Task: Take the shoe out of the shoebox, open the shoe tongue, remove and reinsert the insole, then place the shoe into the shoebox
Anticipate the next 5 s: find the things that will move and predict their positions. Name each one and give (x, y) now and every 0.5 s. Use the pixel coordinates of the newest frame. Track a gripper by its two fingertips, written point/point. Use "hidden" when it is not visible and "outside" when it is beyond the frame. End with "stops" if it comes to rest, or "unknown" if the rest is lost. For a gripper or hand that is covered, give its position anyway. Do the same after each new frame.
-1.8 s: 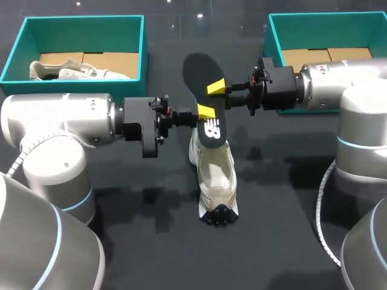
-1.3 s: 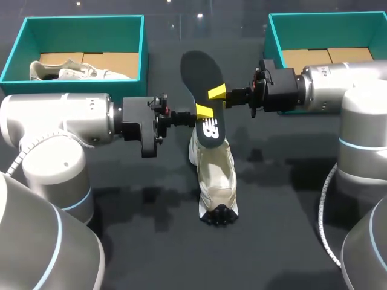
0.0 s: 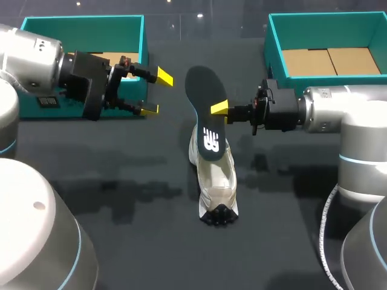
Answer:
robot's left gripper: (171, 84)/(158, 109) (171, 75)/(156, 101) (189, 48)/(161, 73) (201, 34)/(166, 56) (221, 37)/(183, 52) (229, 45)/(190, 50) (228, 50)/(189, 48) (213, 53)/(173, 57) (196, 64)/(158, 77) (192, 65)/(158, 85) (179, 87)/(150, 106)

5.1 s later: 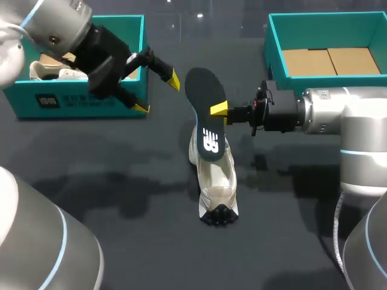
black insole with white logo: (206, 113) (206, 113) (206, 113) (202, 117) (198, 121) (196, 123) (196, 121) (194, 124) (189, 130) (183, 140) (179, 165)
robot's left gripper: (176, 89)/(150, 109) (170, 92)/(154, 117) (176, 88)/(170, 115) (179, 91)/(173, 121) (194, 97)/(188, 121) (197, 104)/(195, 119) (199, 107)/(198, 117) (200, 112)/(200, 114) (200, 114)/(199, 115) (188, 128)/(187, 129) (185, 156)/(185, 158)
robot's right gripper: (210, 112)/(210, 113) (210, 112)/(210, 113) (210, 112)/(210, 113) (209, 113)/(209, 114) (200, 122)/(200, 124) (198, 120)/(198, 122) (198, 119)/(198, 121) (199, 119)/(199, 121) (205, 115)/(204, 127) (225, 113)/(226, 135) (238, 133)/(241, 145)

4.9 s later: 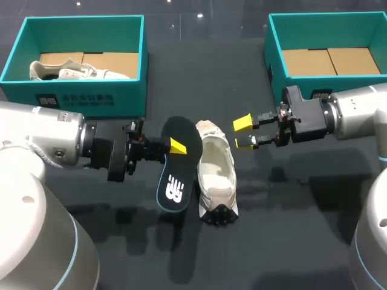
black insole with white logo: (180, 163) (179, 173) (180, 180) (181, 185) (182, 191) (185, 189) (186, 190) (191, 195) (193, 197) (194, 195) (198, 190)
robot's left gripper: (185, 152)/(185, 154) (184, 165)/(184, 166) (185, 179)/(185, 181) (189, 179)/(188, 181) (191, 187)/(190, 189) (194, 189)/(193, 192) (195, 189)/(195, 191) (199, 193)/(198, 195) (200, 195)/(200, 197) (201, 192)/(200, 195) (206, 189)/(206, 191)
robot's right gripper: (233, 126)/(234, 142) (250, 139)/(257, 146) (263, 163)/(270, 155) (267, 172)/(274, 159) (268, 197)/(266, 171) (263, 193)/(262, 165) (258, 201)/(260, 172) (256, 198)/(253, 168) (247, 190)/(244, 162) (243, 195)/(242, 166) (243, 195)/(242, 166)

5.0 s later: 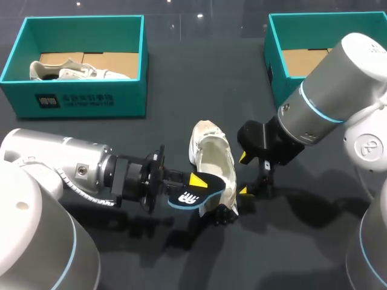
black insole with white logo: (198, 190) (202, 184) (210, 178) (213, 176) (214, 176) (215, 176) (215, 173) (216, 172) stops
robot's left gripper: (206, 189)/(206, 191) (210, 184)/(209, 187) (220, 179)/(219, 181) (221, 178)/(221, 180) (222, 178)/(221, 180) (221, 178)/(221, 180) (221, 176)/(221, 178) (222, 175)/(222, 177) (222, 176)/(222, 178) (222, 175)/(222, 177) (220, 173)/(220, 175)

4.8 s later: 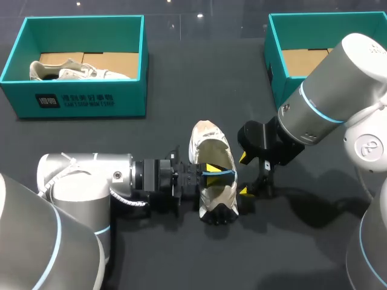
black insole with white logo: (218, 172) (218, 172) (218, 173) (218, 175) (218, 177) (218, 174) (215, 172) (213, 166) stops

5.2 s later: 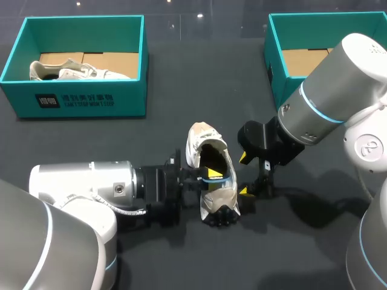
robot's left gripper: (221, 177)/(221, 179) (223, 174)/(223, 176) (225, 175)/(225, 181) (221, 179)/(221, 181) (222, 175)/(222, 176) (225, 173)/(225, 180) (224, 180)/(224, 182) (226, 177)/(226, 179) (225, 176)/(224, 182) (223, 175)/(222, 181) (210, 169)/(209, 174)

